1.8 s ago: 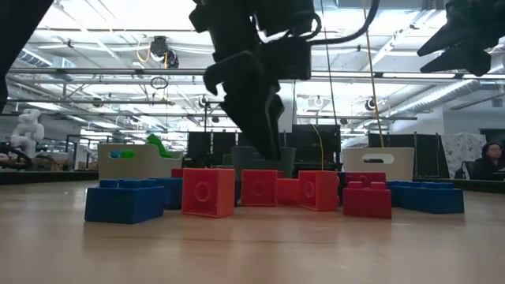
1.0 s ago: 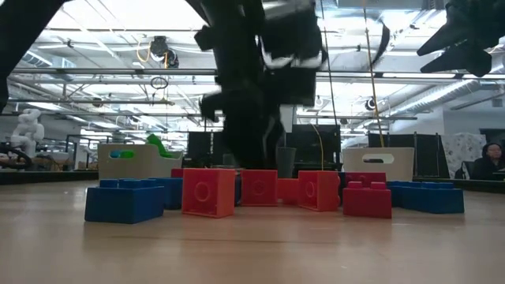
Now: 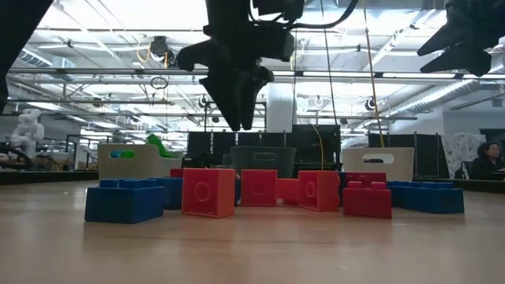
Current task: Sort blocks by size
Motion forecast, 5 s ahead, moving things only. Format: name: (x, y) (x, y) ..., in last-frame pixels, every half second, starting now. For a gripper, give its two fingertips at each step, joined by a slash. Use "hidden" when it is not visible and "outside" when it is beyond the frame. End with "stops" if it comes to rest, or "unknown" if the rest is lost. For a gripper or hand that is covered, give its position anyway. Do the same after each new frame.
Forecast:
long red block: hidden hidden hidden hidden hidden (278, 135) (267, 154) (263, 161) stops
robot's left gripper: (247, 130)/(236, 131) (236, 144)/(216, 144) (224, 171)/(201, 173) (241, 183)/(220, 186) (229, 196)/(218, 198) (275, 143)/(277, 143) (260, 131)/(267, 132) (266, 120)/(280, 120) (239, 69)/(247, 62) (185, 109)/(166, 101) (196, 161)/(169, 161)
robot's right gripper: (417, 56)/(420, 71) (417, 56)/(420, 71) (417, 56)/(420, 71) (417, 56)/(420, 71) (417, 56)/(420, 71) (417, 56)/(420, 71) (417, 56)/(420, 71) (408, 52)/(410, 66) (373, 56)/(369, 72) (368, 67)/(369, 85) (368, 67)/(369, 86)

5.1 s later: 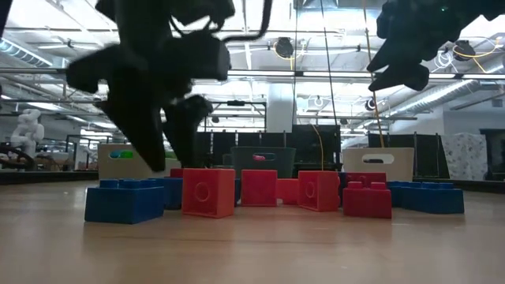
small red block: hidden hidden hidden (275, 118) (310, 118) (345, 118) hidden hidden hidden hidden hidden
robot's left gripper: (190, 173)/(160, 174) (197, 192)/(173, 200) (209, 193)/(202, 196) (283, 106)/(289, 105) (330, 91)/(338, 89) (366, 115)/(375, 111) (354, 115)/(374, 108) (350, 114)/(367, 106) (294, 110)/(293, 91) (288, 117)/(277, 92) (321, 95)/(336, 71)
robot's right gripper: (369, 69)/(370, 87) (370, 70)/(371, 88) (369, 70)/(371, 88) (375, 68)/(376, 88) (376, 66)/(377, 87) (376, 67)/(377, 87) (376, 67)/(377, 88) (376, 67)/(377, 88) (377, 68)/(377, 88) (380, 67)/(380, 88) outside

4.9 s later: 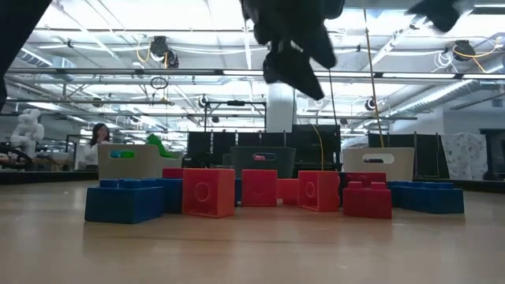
small red block: (259, 188) (259, 188) (259, 188) (291, 118) (319, 80) (341, 92) (361, 107) hidden hidden hidden hidden
robot's left gripper: (321, 97)/(332, 66) (268, 110)/(281, 96) (262, 176)/(267, 184) (267, 184)/(269, 186) (336, 76)/(343, 72) (351, 84)/(358, 80) (367, 106)/(373, 103) (368, 117)/(383, 110) (397, 50)/(416, 32) (369, 122)/(387, 110) (393, 157)/(416, 161)
robot's right gripper: outside/(411, 11) outside/(484, 3) outside/(470, 21) stops

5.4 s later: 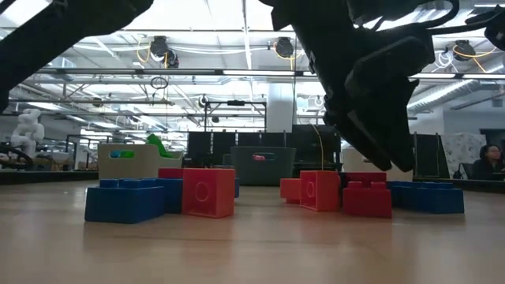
small blue block: (398, 194) (393, 194) (389, 151) (384, 107) hidden hidden hidden hidden hidden hidden hidden
small blue block: (432, 198) (435, 198) (435, 198) (435, 198) (435, 198) (435, 198) (435, 198) (434, 197) (433, 196) (424, 193) (410, 179)
small red block: (365, 190) (342, 189) stops
small red block: (299, 191) (273, 189) stops
robot's left gripper: (390, 168)/(412, 167) (377, 202)/(394, 206) (387, 196)/(397, 199) (379, 114)/(391, 111) (359, 108)/(370, 105) (355, 118)/(373, 112) (395, 79)/(417, 62) (427, 116)/(475, 100) (424, 188)/(487, 192) (415, 224)/(475, 237) (425, 223)/(446, 228)

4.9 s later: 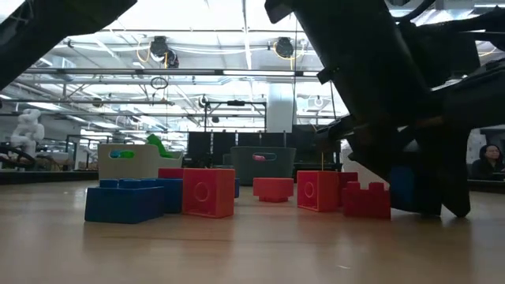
small blue block: (416, 190) (388, 135) (372, 123) (360, 113) hidden hidden hidden hidden hidden hidden hidden
small red block: (340, 189) (340, 189) (340, 189) (340, 189) (340, 189) (340, 189) (337, 189) (342, 177) (356, 159) hidden hidden
robot's left gripper: (424, 230)/(445, 236) (406, 151)/(419, 150) (376, 109)/(384, 107) (368, 114)/(377, 110) (384, 97)/(402, 84) (349, 135)/(367, 127) (324, 197)/(342, 203) (342, 196)/(352, 198) (388, 108)/(397, 103) (369, 101)/(376, 97) (354, 115)/(374, 108)
robot's right gripper: outside/(465, 23) outside/(465, 23) outside/(465, 23) outside/(463, 24) outside/(463, 24) outside/(463, 24) outside/(463, 24) outside/(463, 24) outside/(463, 25) outside/(461, 26) (472, 1)/(461, 27)

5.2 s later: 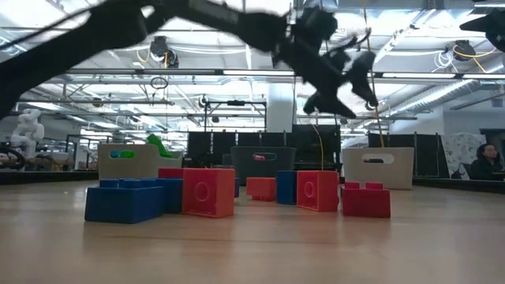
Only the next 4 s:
small red block: (265, 189) (265, 189) (265, 189) (265, 189) (265, 189) (265, 189) (265, 189) (265, 189) (252, 189)
small blue block: hidden hidden hidden hidden hidden (372, 108) (386, 162) stops
robot's left gripper: (360, 115)/(381, 103) (334, 141)/(321, 143) (344, 155)/(330, 158) (330, 189)/(317, 193) (352, 174)/(349, 177) (363, 104)/(370, 102) (357, 118)/(373, 110) (337, 124)/(345, 110) (277, 186)/(296, 195)

